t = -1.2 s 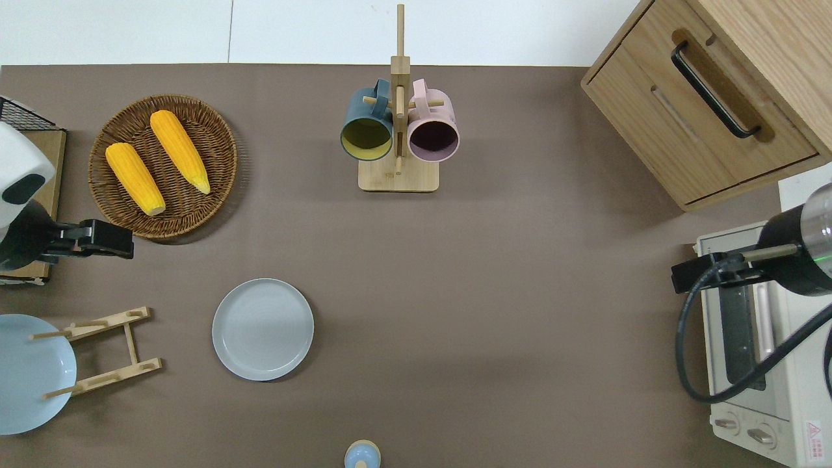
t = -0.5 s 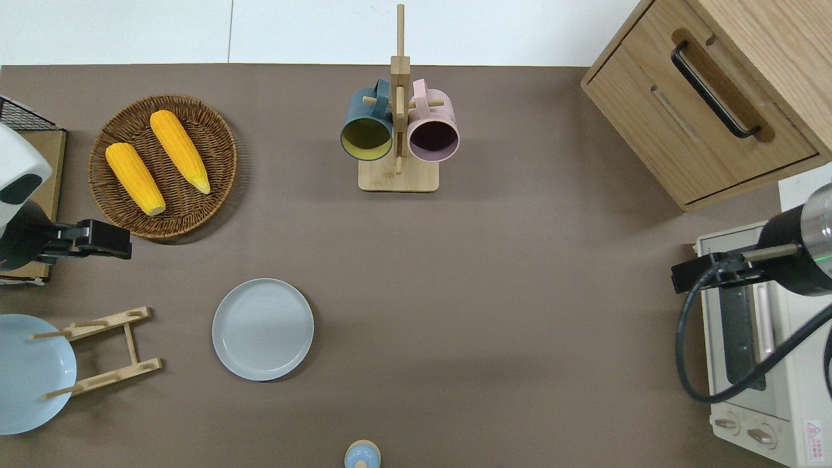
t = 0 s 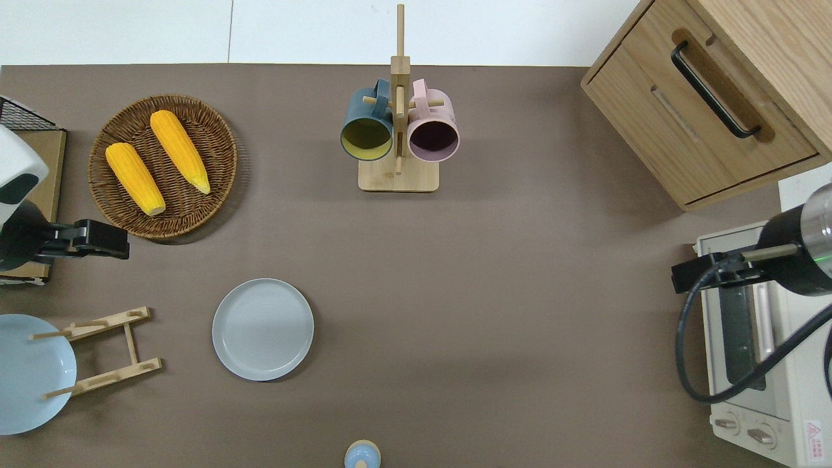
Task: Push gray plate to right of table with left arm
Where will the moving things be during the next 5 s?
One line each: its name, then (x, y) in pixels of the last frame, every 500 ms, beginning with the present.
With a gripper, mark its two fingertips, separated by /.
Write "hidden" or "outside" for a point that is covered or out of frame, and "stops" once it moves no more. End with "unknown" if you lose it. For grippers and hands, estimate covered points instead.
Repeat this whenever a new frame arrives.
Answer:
gray plate: (263, 329) (263, 329) (263, 329) (263, 329) (263, 329) (263, 329) (265, 328) (266, 328) (266, 328) (277, 324) (332, 308)
robot's left gripper: (118, 252)/(47, 260) (110, 253)/(39, 261) (125, 272)/(60, 281) (166, 309)/(110, 320) (203, 334)/(153, 347) (226, 336)/(179, 351) (240, 337)/(202, 349) (226, 342)/(223, 343) (225, 342)/(224, 342) (235, 339)/(235, 339) (316, 326)/(315, 327)

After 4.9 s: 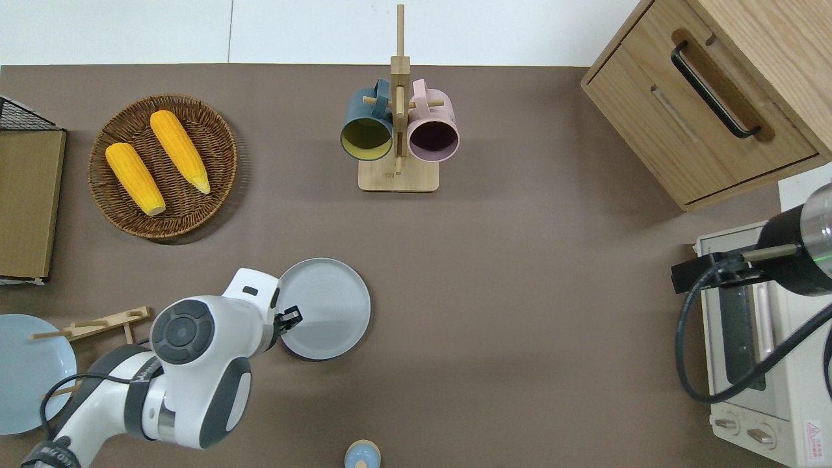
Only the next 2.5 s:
gray plate: (321, 308) (401, 306) (464, 306) (478, 309) stops
robot's left gripper: (306, 327)/(305, 327) (384, 325)/(383, 325) (432, 334)/(432, 334) (442, 335)/(423, 346) (413, 302)/(367, 321) (269, 276)/(207, 287)

